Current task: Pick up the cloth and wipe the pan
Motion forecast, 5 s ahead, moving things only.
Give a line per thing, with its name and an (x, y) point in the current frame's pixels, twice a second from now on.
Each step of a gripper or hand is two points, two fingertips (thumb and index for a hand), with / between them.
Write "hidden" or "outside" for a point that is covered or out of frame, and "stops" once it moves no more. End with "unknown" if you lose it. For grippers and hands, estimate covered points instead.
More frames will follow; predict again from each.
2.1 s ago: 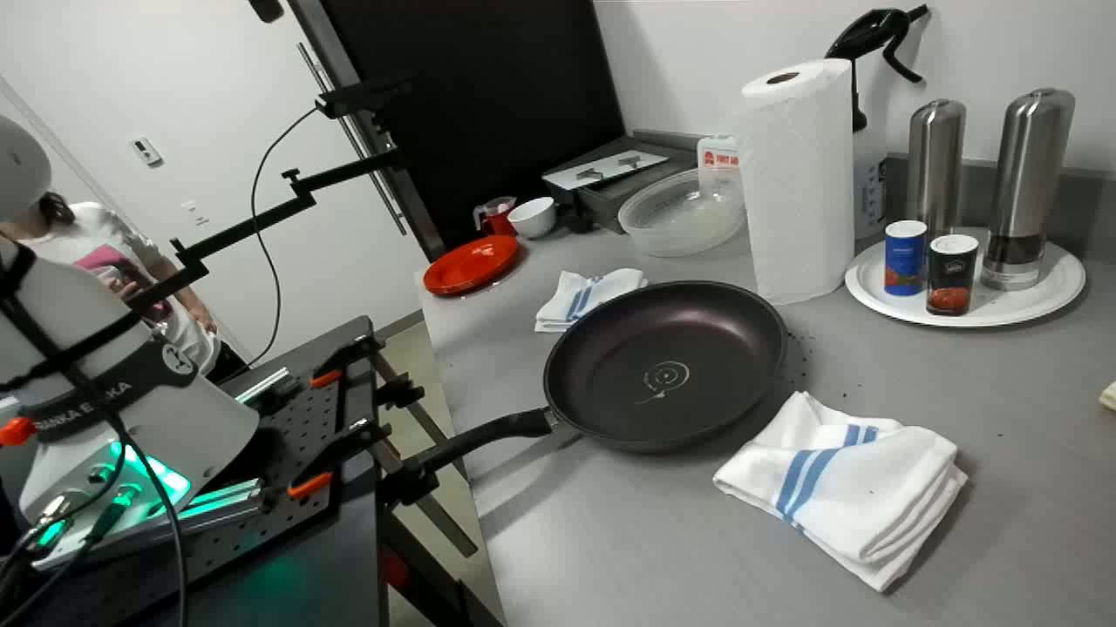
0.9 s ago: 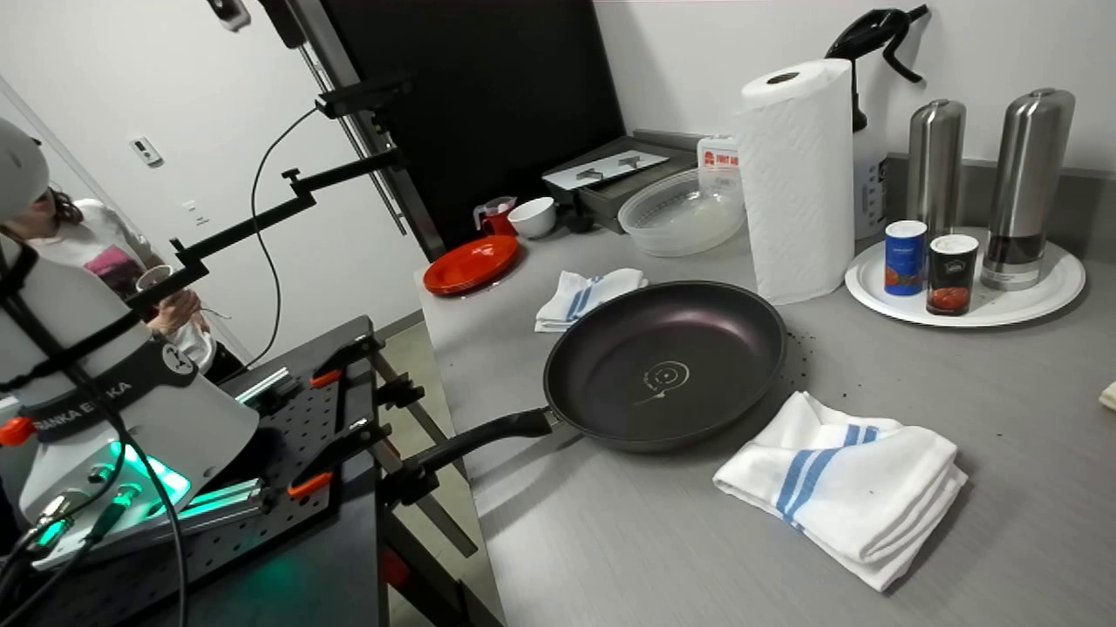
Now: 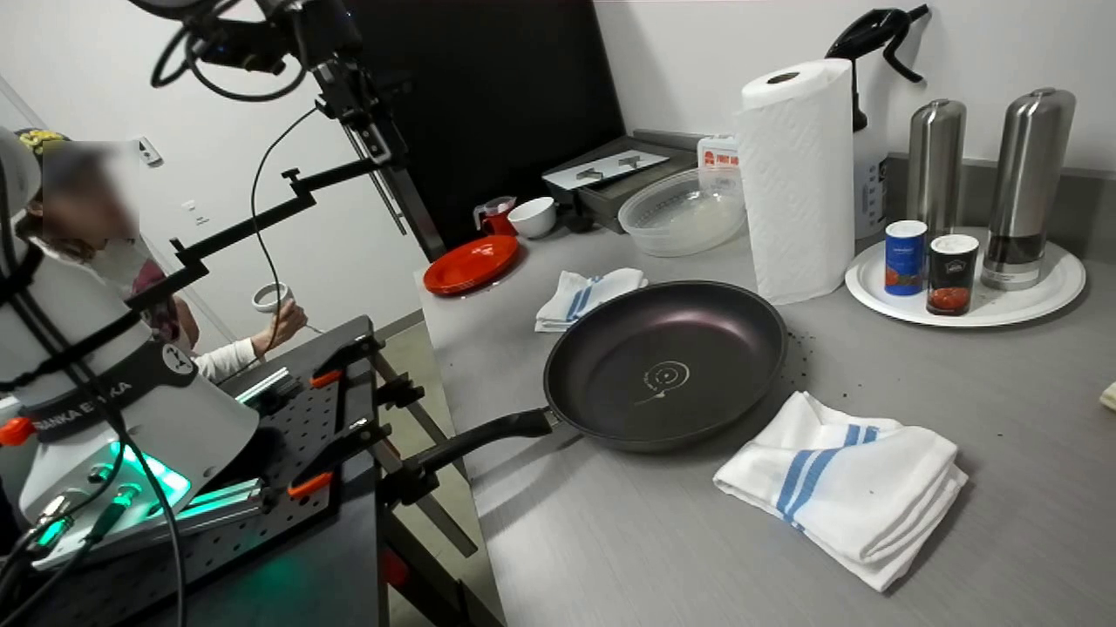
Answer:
human hand on the left: outside outside outside outside outside outside outside (160, 308)/(169, 317) (166, 309)/(177, 319) (182, 312)/(196, 322) (180, 317)/(194, 329)
human hand on the right: (279, 312)/(291, 300) (316, 320)/(333, 308) outside outside outside outside (205, 308)/(219, 313) (181, 300)/(189, 305) (184, 300)/(194, 307) (195, 301)/(207, 307) (199, 300)/(212, 309)
gripper: (391, 159)/(405, 153) (462, 209)/(465, 199) (516, 232)/(516, 222) (534, 243)/(535, 229) (537, 243)/(538, 227) (536, 244)/(538, 227) (538, 244)/(539, 227) (541, 252)/(541, 230) (552, 267)/(544, 245) (565, 285)/(553, 267) (590, 291)/(575, 276)

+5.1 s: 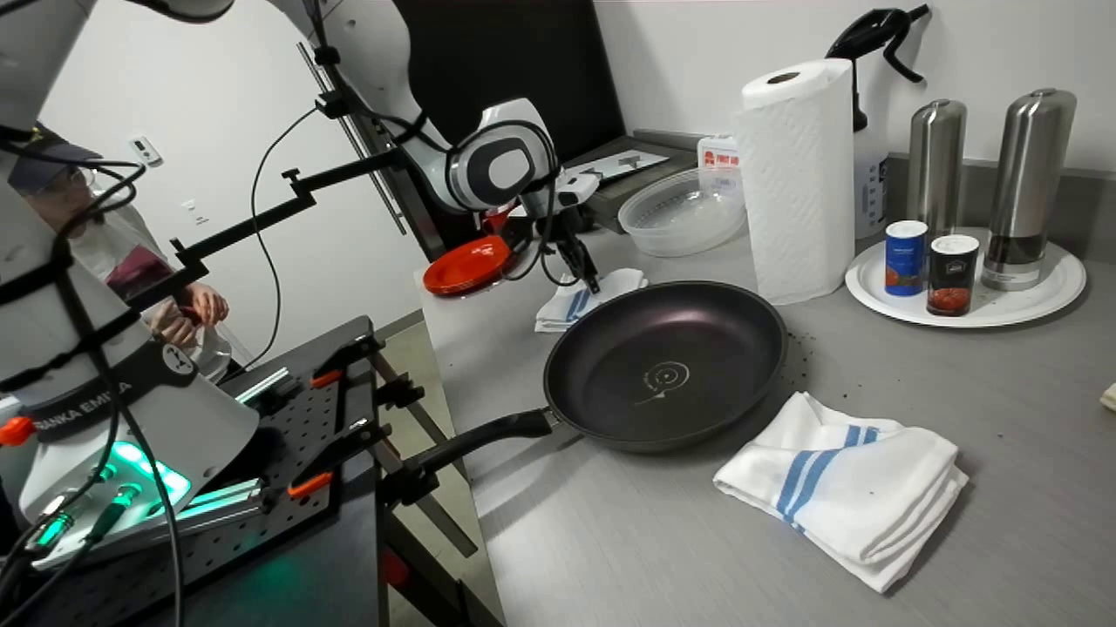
white cloth with blue stripes: (589, 300) (588, 302) (588, 303) (588, 303) (588, 303) (588, 303) (588, 302) (589, 299) (589, 291) (588, 280) (591, 264)
human hand on the left: (180, 319)/(194, 331) (164, 317)/(177, 330) (159, 317)/(170, 330) (156, 318)/(168, 331) outside outside outside outside outside outside (159, 308)/(169, 319)
human hand on the right: (201, 300)/(213, 310) (199, 301)/(210, 311) (199, 303)/(209, 313) (198, 302)/(208, 313) (195, 303)/(205, 315) (194, 305)/(202, 317) (194, 305)/(202, 317) (190, 306)/(199, 318) (184, 306)/(191, 319) (179, 305)/(183, 320) (174, 305)/(176, 322)
gripper: (596, 291)/(581, 278) (608, 298)/(593, 284) (592, 294)/(579, 278) (593, 291)/(582, 274) (590, 305)/(580, 286) (591, 310)/(581, 290) (591, 310)/(583, 296) (591, 303)/(590, 300) (590, 304)/(589, 301) (585, 290)/(584, 287) (588, 257)/(586, 255)

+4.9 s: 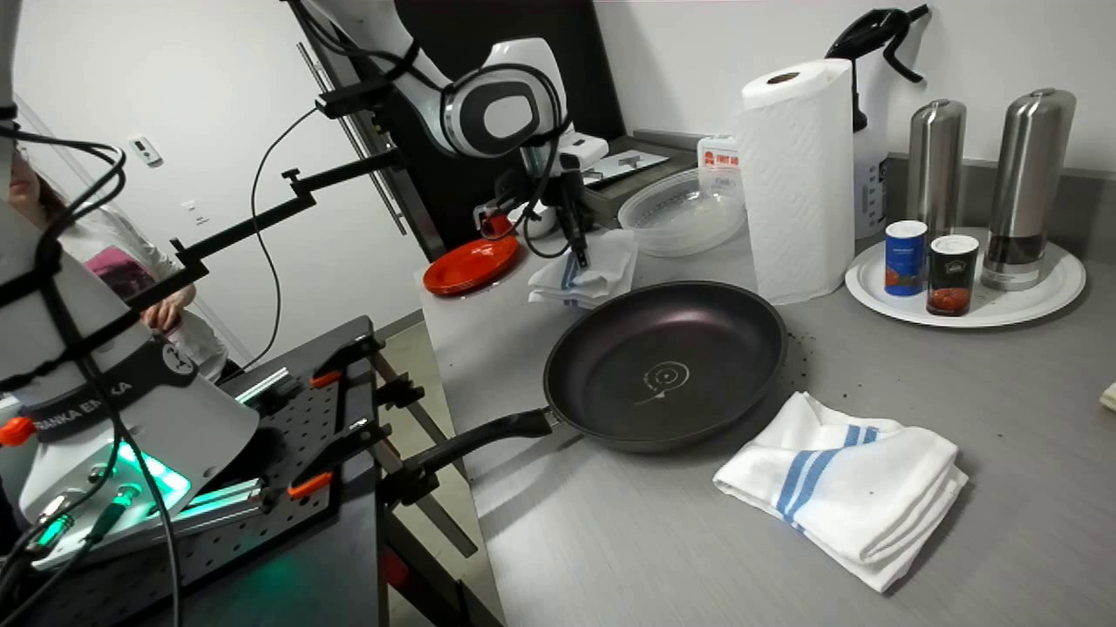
white cloth with blue stripes: (588, 272) (605, 252) (620, 249) (626, 243) (630, 230) (633, 213) (626, 251) (628, 280) (629, 310) (635, 326) (646, 343)
human hand on the right: (174, 305)/(176, 320) (174, 308)/(176, 326) (174, 311)/(176, 329) (176, 311)/(176, 329) (178, 310)/(176, 327) (177, 311)/(177, 328) (171, 320)/(171, 336) (165, 323)/(168, 338) stops
gripper: (585, 266)/(584, 263) (603, 243)/(601, 239) (620, 247)/(618, 242) (630, 250)/(628, 245) (630, 227)/(627, 222) (631, 208)/(628, 203) (624, 246)/(622, 242) (621, 297)/(620, 291) (623, 308)/(623, 302) (633, 315)/(633, 309) (639, 348)/(639, 342)

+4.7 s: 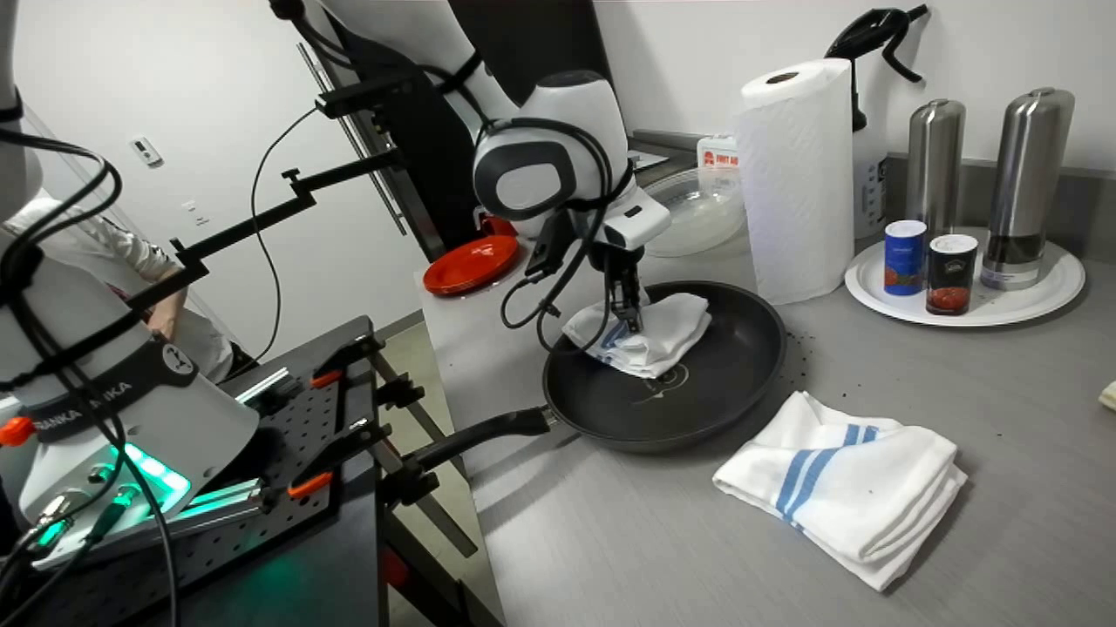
white cloth with blue stripes: (638, 333) (653, 351) (667, 370) (681, 387) (695, 392) (715, 378) (724, 333) (670, 254) (604, 252) (574, 271) (570, 285)
gripper: (637, 330)/(637, 324) (640, 351)/(641, 345) (659, 367)/(659, 362) (677, 387)/(679, 383) (700, 401)/(702, 397) (719, 385)/(720, 382) (716, 328)/(716, 325) (673, 228)/(671, 225) (597, 247)/(596, 244) (568, 268)/(567, 265) (575, 283)/(573, 279)

